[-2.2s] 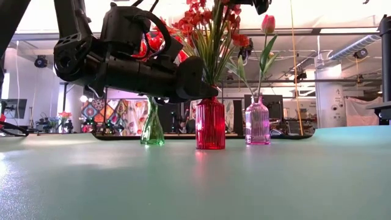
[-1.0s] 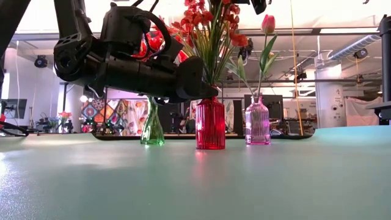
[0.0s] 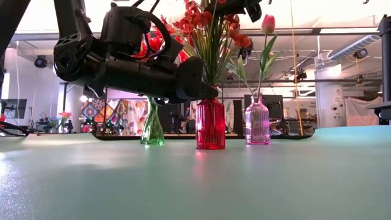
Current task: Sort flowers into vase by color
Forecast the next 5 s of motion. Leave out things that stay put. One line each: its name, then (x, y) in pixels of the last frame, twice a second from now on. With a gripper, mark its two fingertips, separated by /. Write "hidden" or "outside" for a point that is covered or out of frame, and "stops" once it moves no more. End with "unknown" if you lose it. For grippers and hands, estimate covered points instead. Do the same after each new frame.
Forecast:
robot's right gripper: (208, 14)/(208, 14) (207, 21)/(207, 22) (206, 24)/(208, 26) (209, 8)/(213, 14) (210, 10)/(211, 11) (209, 17)/(210, 17) (205, 29)/(206, 30) (205, 37)/(205, 38) (205, 34)/(206, 35) (203, 23)/(209, 29) (204, 15)/(211, 22)

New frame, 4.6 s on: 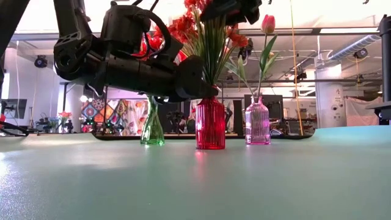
robot's left gripper: (209, 95)/(217, 93) (206, 95)/(218, 93) (206, 95)/(218, 93) (205, 97)/(220, 94) (200, 103)/(217, 103) (200, 97)/(216, 96) (189, 88)/(203, 85) (145, 33)/(141, 14) (97, 13)/outside (119, 26)/(102, 6) (101, 30)/(100, 29)
robot's right gripper: (203, 21)/(210, 27) (204, 14)/(212, 21) (205, 2)/(212, 11) (210, 0)/(212, 3) (213, 3)/(214, 1) outside outside outside outside outside outside

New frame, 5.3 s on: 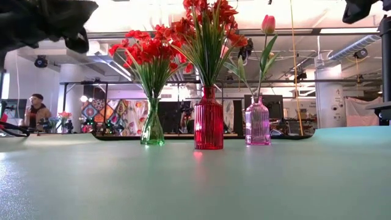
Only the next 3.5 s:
robot's left gripper: (96, 6)/(96, 6) (93, 25)/(93, 25) (102, 45)/(102, 45) (104, 52)/(104, 52) (105, 59)/(105, 59) (105, 66)/(105, 66) (106, 73)/(106, 73) (106, 81)/(106, 81)
robot's right gripper: outside outside/(341, 3) outside/(340, 19) stops

